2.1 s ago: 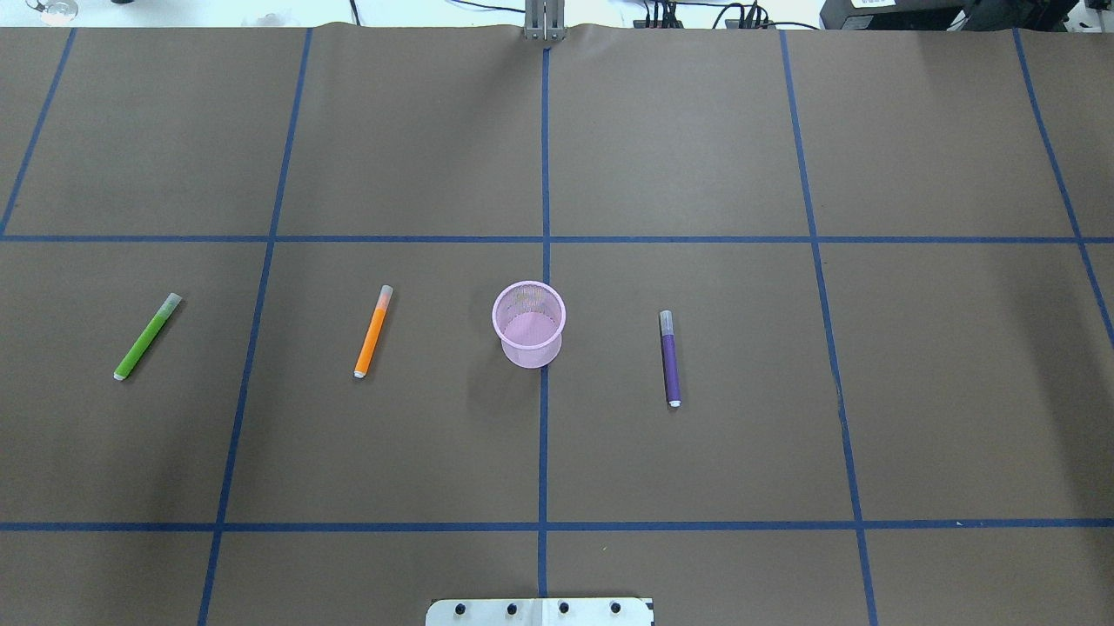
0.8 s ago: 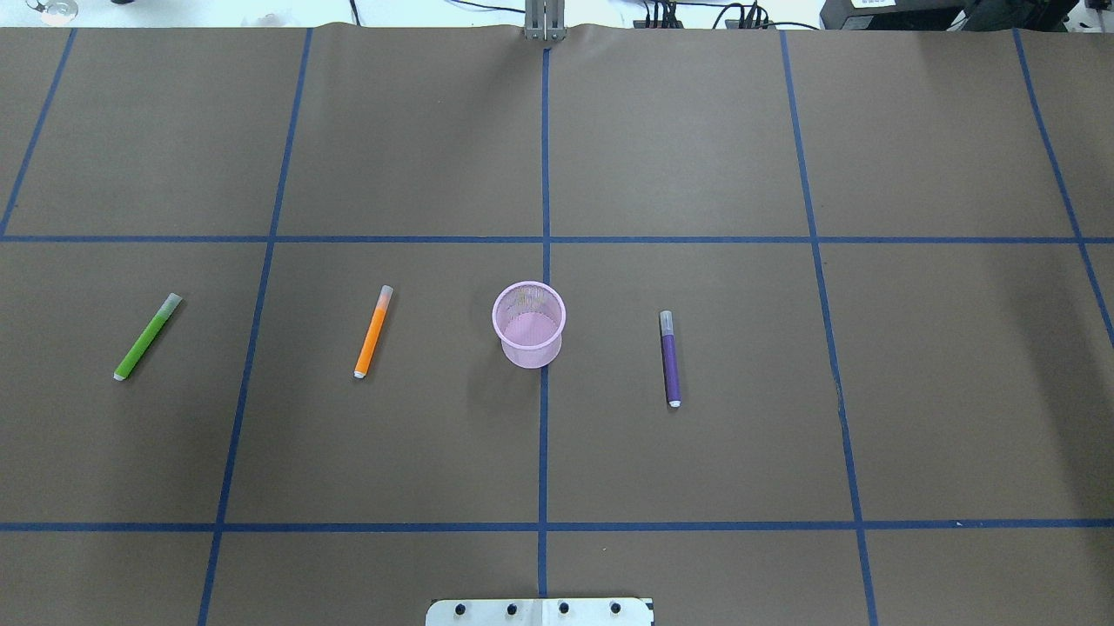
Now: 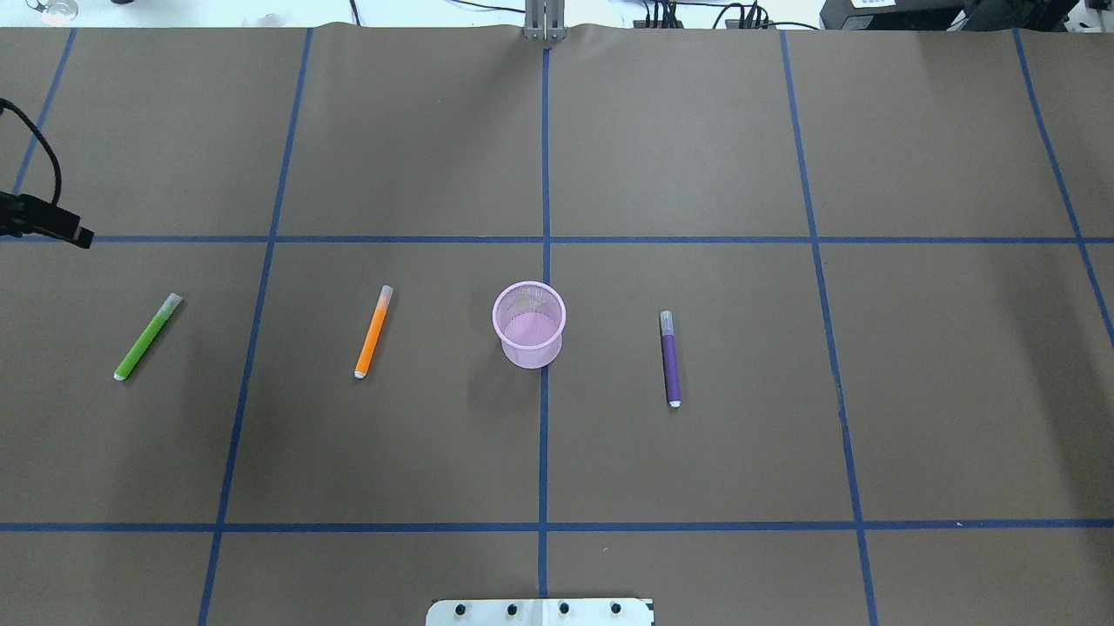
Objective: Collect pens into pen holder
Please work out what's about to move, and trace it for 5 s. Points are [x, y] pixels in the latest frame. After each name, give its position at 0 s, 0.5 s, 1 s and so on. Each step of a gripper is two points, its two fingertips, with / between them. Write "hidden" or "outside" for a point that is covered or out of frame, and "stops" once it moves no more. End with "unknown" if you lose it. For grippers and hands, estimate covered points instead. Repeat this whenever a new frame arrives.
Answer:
green pen: [148, 337] [148, 337] [148, 337] [148, 337] [148, 337] [148, 337] [148, 337] [150, 337] [160, 318] [211, 242] [287, 133]
robot's left gripper: [22, 229]/[84, 241] [95, 279]/[156, 290] [123, 299]/[179, 312] [139, 305]/[178, 315] [144, 310]/[179, 319] [148, 314]/[183, 323] [150, 317]/[178, 325] [158, 321]/[168, 324] [172, 299]/[182, 302] [224, 184]/[235, 186] [310, 72]/[322, 71]

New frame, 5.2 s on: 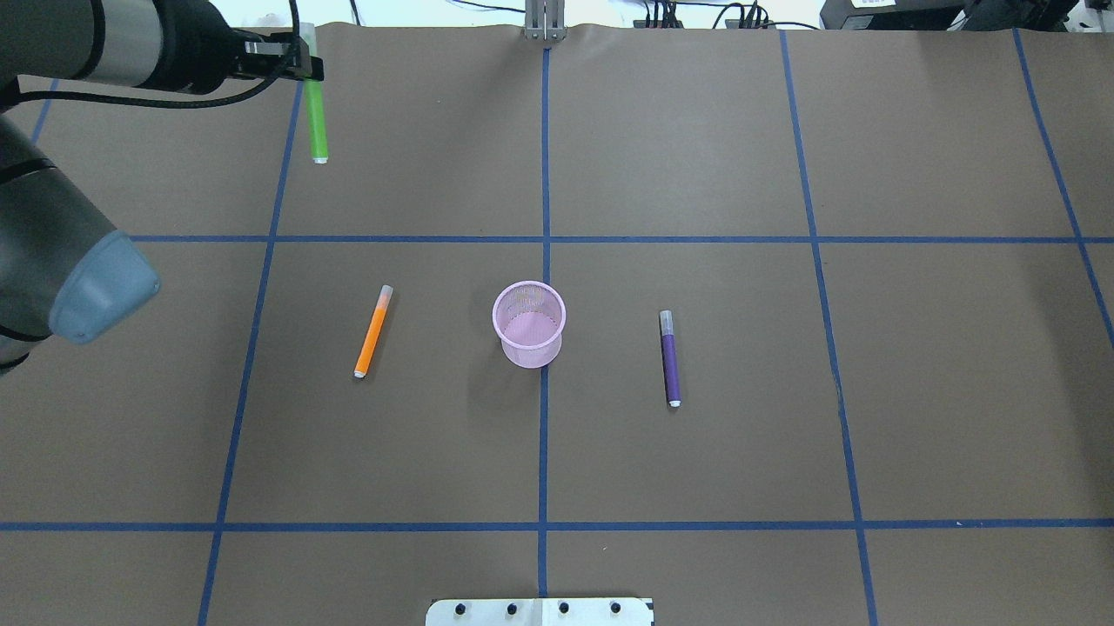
green pen: [313, 94] [376, 101] [393, 115] [402, 125] [401, 127] [428, 155] [462, 190] [496, 225] [529, 276] [535, 292] [537, 313]
yellow pen: hidden hidden hidden hidden hidden hidden hidden [1112, 224] [1110, 195] [1103, 180] [1075, 164]
robot's left gripper: [336, 66]/[348, 65] [377, 82]/[389, 82] [397, 98]/[409, 98] [397, 103]/[410, 103] [396, 104]/[409, 104] [396, 104]/[408, 104] [405, 111]/[417, 112] [490, 198]/[502, 200] [527, 256]/[538, 259] [533, 272]/[544, 275] [531, 283]/[560, 291]
robot's right gripper: outside outside outside outside outside outside outside outside [1103, 169]/[1110, 166] [1096, 153]/[1104, 149] [1085, 130]/[1092, 125]

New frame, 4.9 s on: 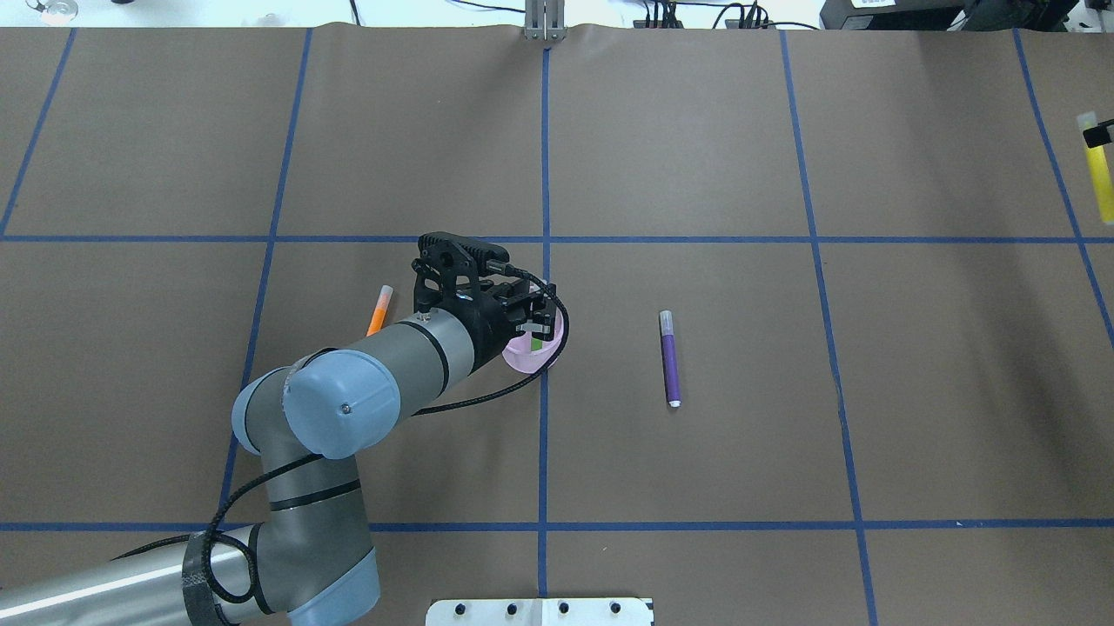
orange pen: [373, 332] [373, 332] [373, 332] [373, 332] [373, 332] [373, 332] [373, 332] [373, 332] [373, 332] [369, 302] [362, 253]
yellow pen: [1098, 169] [985, 144] [872, 120] [744, 147] [631, 218] [577, 256] [549, 257] [544, 259] stops
robot's left gripper: [535, 284]/[553, 289] [515, 268]/[580, 284] [440, 227]/[504, 230] [374, 247]/[440, 244] [365, 281]/[428, 286] [367, 299]/[428, 309] [362, 303]/[420, 314] [368, 306]/[412, 316] [375, 310]/[403, 316] [379, 313]/[396, 316] [383, 280]/[395, 282]
robot's right gripper: [1088, 137]/[1096, 133] [1055, 84]/[1063, 79] [903, 49]/[912, 45] [721, 109]/[731, 106] [610, 194]/[621, 190] [562, 227]/[573, 223] [534, 227]/[546, 222] stops

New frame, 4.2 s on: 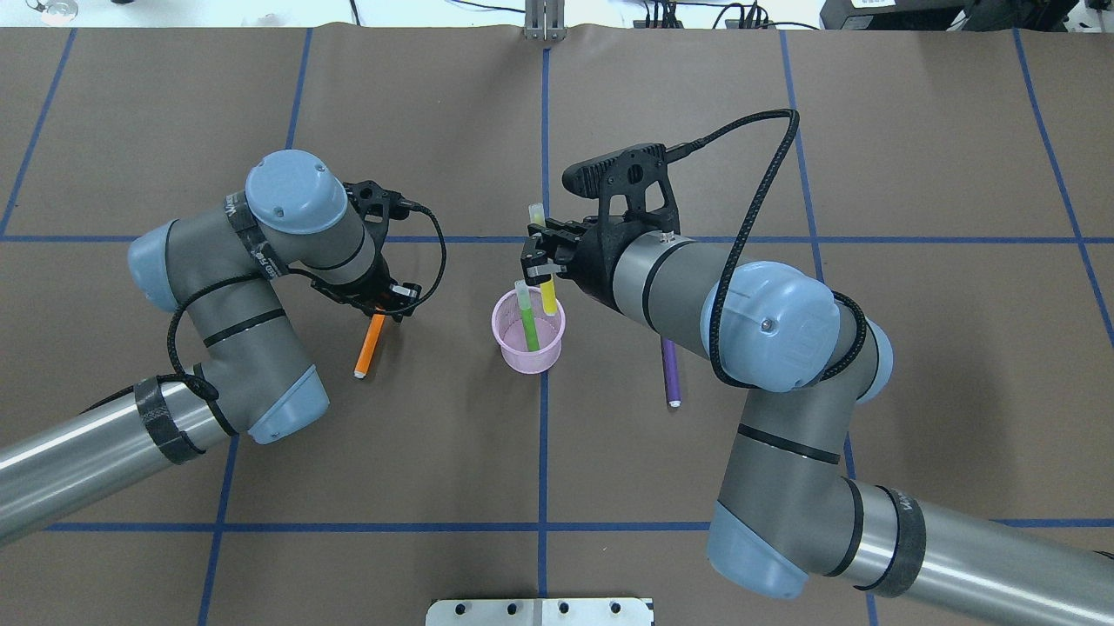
orange pen: [373, 332] [366, 283] [360, 234] [355, 195] [346, 175] [348, 164] [342, 129] [411, 176] [487, 218] [526, 249] [540, 280]
yellow pen: [543, 259] [542, 262] [542, 264] [541, 266] [532, 289] [528, 314] stops
robot's left gripper: [374, 311]/[402, 317] [382, 312]/[393, 314] [378, 245]/[390, 246] [351, 167]/[364, 167] [347, 158]/[360, 158] [348, 144]/[361, 144] [338, 88]/[351, 89] [409, 149]/[421, 150] [488, 191]/[500, 192] [527, 219]/[539, 221] [536, 253]/[548, 255]
robot's right gripper: [530, 231]/[542, 227] [530, 231]/[542, 227] [529, 223]/[541, 219] [528, 244]/[539, 240] [520, 264]/[531, 260] [497, 272]/[541, 258] [525, 259]/[598, 253] [648, 254]/[721, 262] [660, 281]/[730, 287] [657, 292]/[726, 298] [651, 291]/[720, 297]

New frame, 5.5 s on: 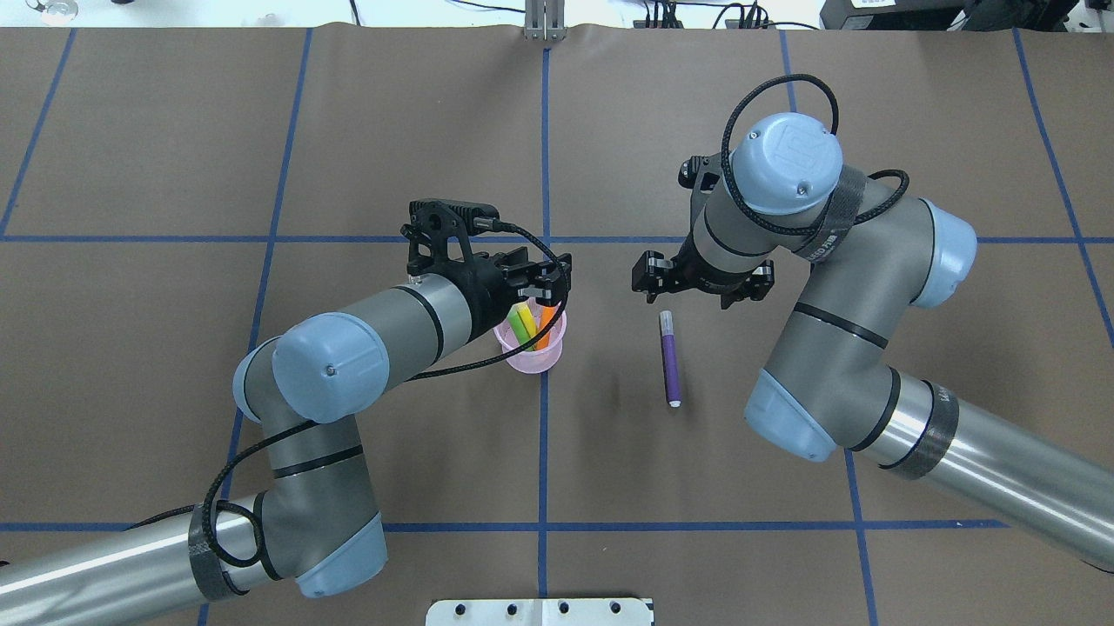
purple pen: [670, 358] [670, 358] [670, 358] [670, 358] [670, 358] [671, 358] [672, 358] [672, 358] [660, 338] [635, 298] [584, 246]
robot's left gripper: [532, 252]/[573, 259] [493, 206]/[559, 214] [399, 147]/[463, 147] [371, 131]/[434, 130] [368, 129]/[431, 128] [368, 128]/[431, 126] [367, 128]/[430, 127] [366, 127]/[429, 125] [361, 121]/[424, 119] [261, 95]/[325, 94] [61, 77]/[126, 109]
robot's right gripper: [650, 301]/[718, 306] [643, 320]/[707, 323] [640, 324]/[701, 326] [647, 330]/[692, 332] [652, 334]/[686, 335] [661, 336]/[680, 337] [661, 338]/[680, 338] [662, 339]/[680, 339] [660, 337]/[671, 337] [622, 271]/[635, 271] [577, 193]/[591, 192]

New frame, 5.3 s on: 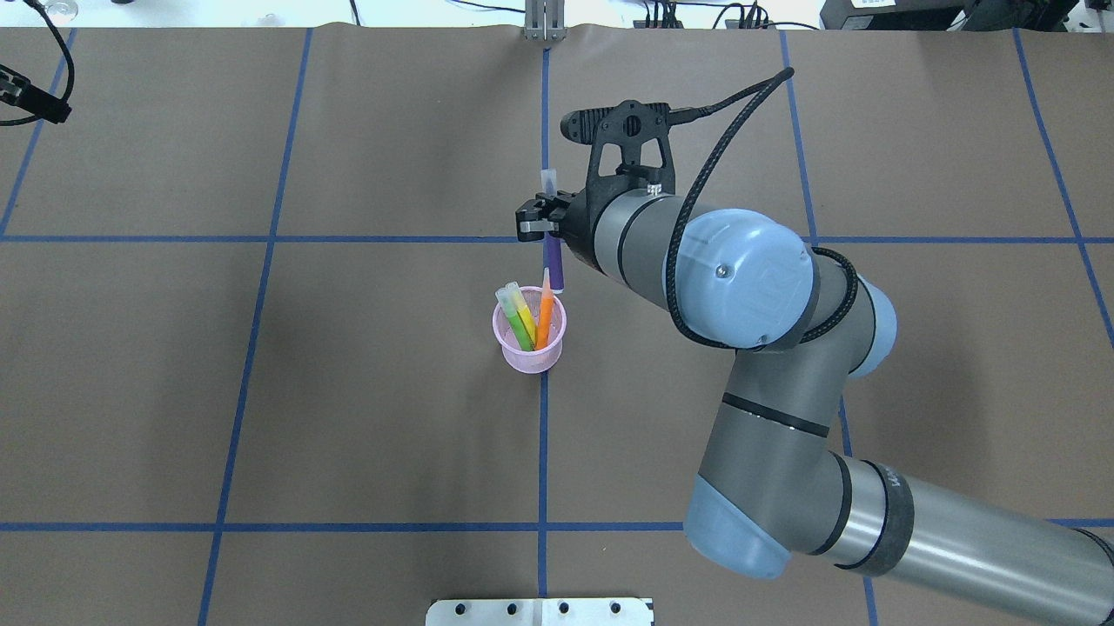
purple pen: [554, 233] [528, 274] [526, 300] [528, 302] [531, 308] [533, 313] hidden hidden [536, 311] stops
robot's left gripper: outside/[65, 115] outside/[13, 140] outside/[2, 150] outside outside outside outside outside outside outside outside
robot's right gripper: [540, 202]/[554, 200] [508, 243]/[522, 240] [508, 252]/[522, 249] [513, 254]/[526, 250] [514, 268]/[526, 265] [490, 276]/[526, 265] [511, 284]/[587, 260] [666, 243]/[746, 234] [786, 199]/[866, 188] [956, 167]/[1041, 159] outside

